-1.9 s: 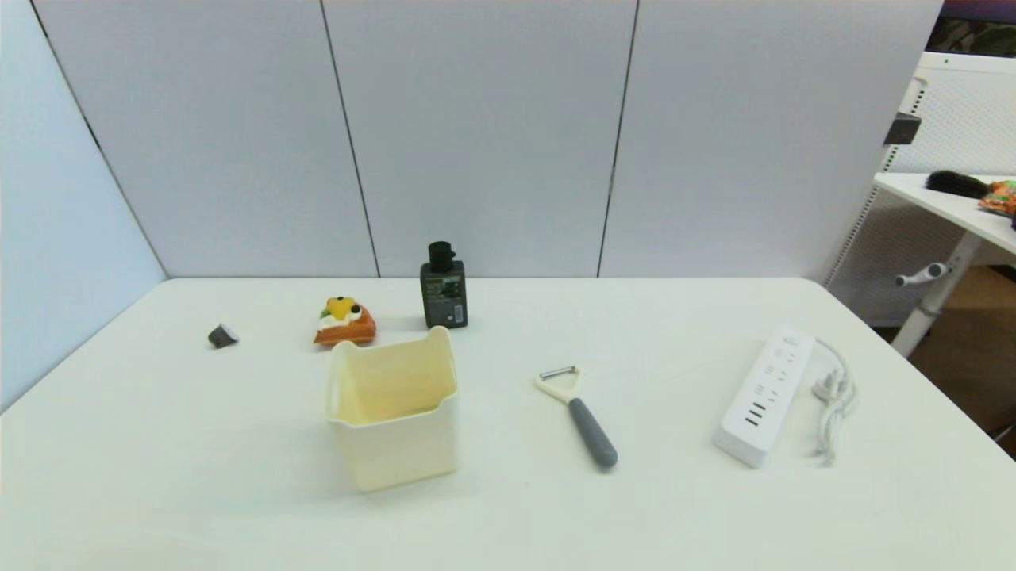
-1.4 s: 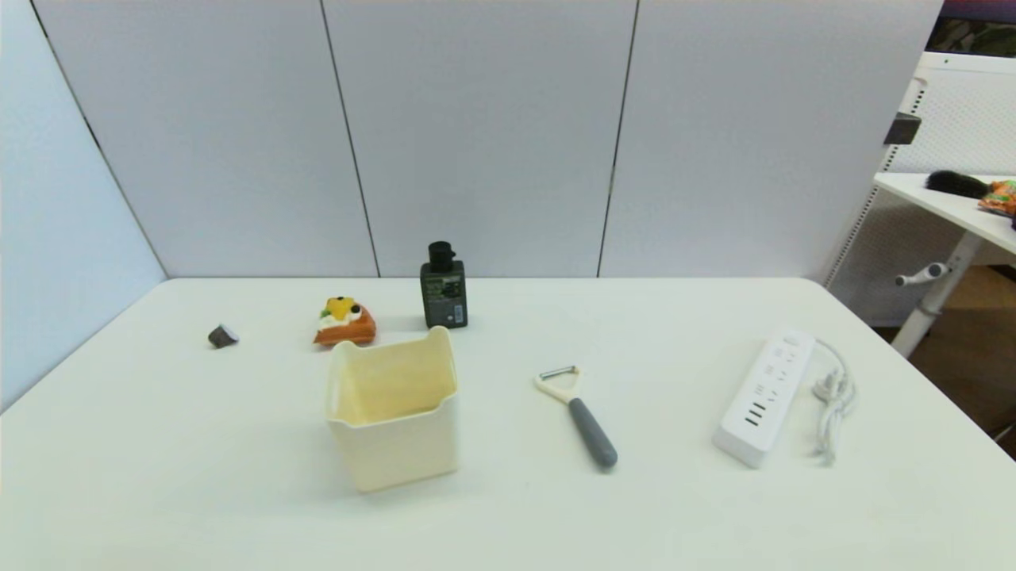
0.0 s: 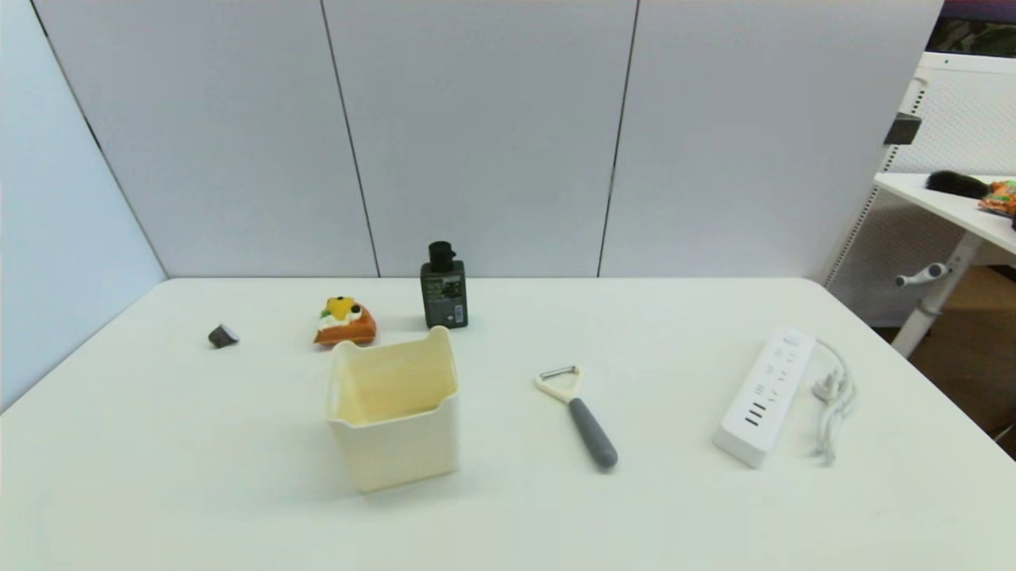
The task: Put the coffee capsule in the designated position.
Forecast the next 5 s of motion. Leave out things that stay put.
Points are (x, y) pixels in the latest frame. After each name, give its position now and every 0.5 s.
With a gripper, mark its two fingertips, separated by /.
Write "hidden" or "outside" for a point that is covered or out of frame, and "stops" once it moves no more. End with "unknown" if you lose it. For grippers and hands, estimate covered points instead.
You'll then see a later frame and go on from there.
robot's left gripper: outside outside outside/(87, 156) (78, 212)/(160, 223) (104, 277)/(194, 265) (147, 321)/(229, 295) (175, 329)/(250, 305) (186, 337)/(260, 314) (193, 338)/(264, 315) (194, 343)/(264, 320) (199, 342)/(258, 323)

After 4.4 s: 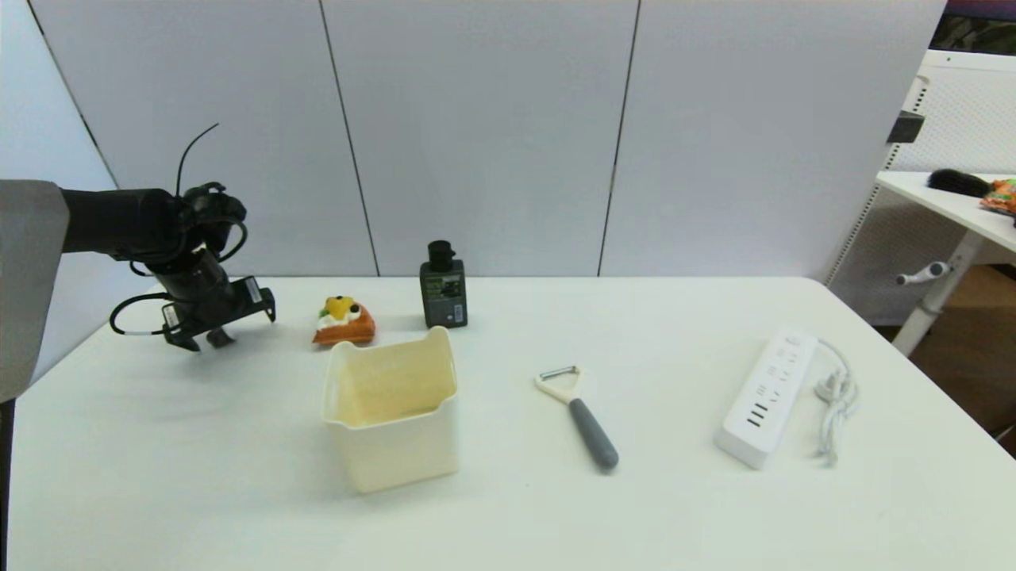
dark coffee capsule with silver lid: (222, 336) (222, 336) (227, 333) (233, 329) (266, 275) (339, 247) (392, 238) (403, 236) (410, 227) (420, 233) (433, 239)
robot's left gripper: (194, 343)/(265, 319) (193, 344)/(264, 321) (218, 335)/(241, 328) (222, 331)/(237, 326) (244, 276)/(258, 273) (343, 235)/(351, 236) (397, 246)/(401, 253) (405, 240)/(409, 247) (409, 229)/(414, 235) (421, 232)/(426, 238) (434, 235)/(440, 241)

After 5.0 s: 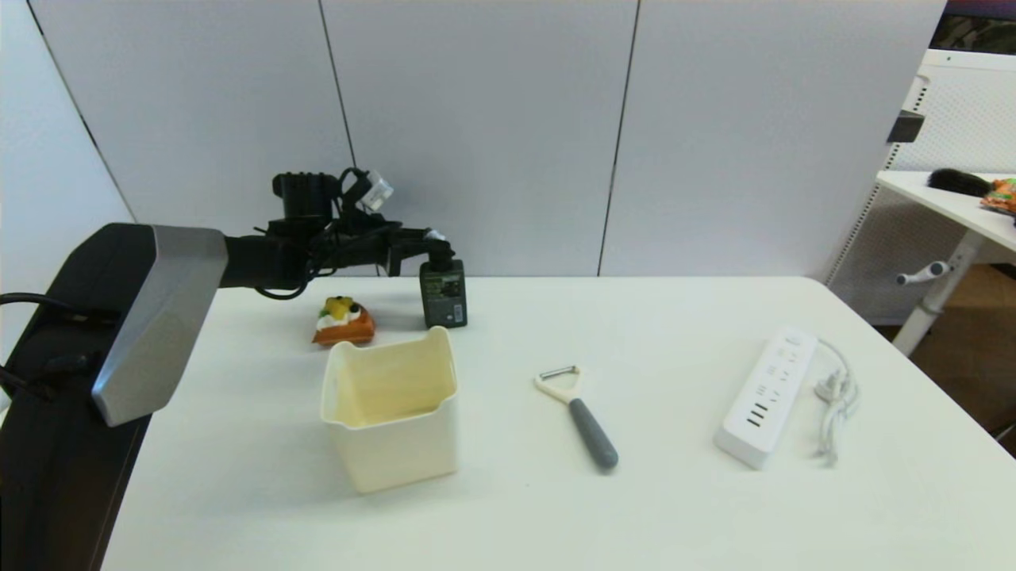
robot's left gripper: (434, 235)/(440, 241) (436, 249)/(441, 255) (438, 261)/(443, 267) (439, 266)/(444, 272) (434, 257)/(450, 276) (424, 239)/(446, 264) (377, 191)/(410, 217) (254, 107)/(322, 131) (63, 162)/(183, 183) outside/(63, 491) outside

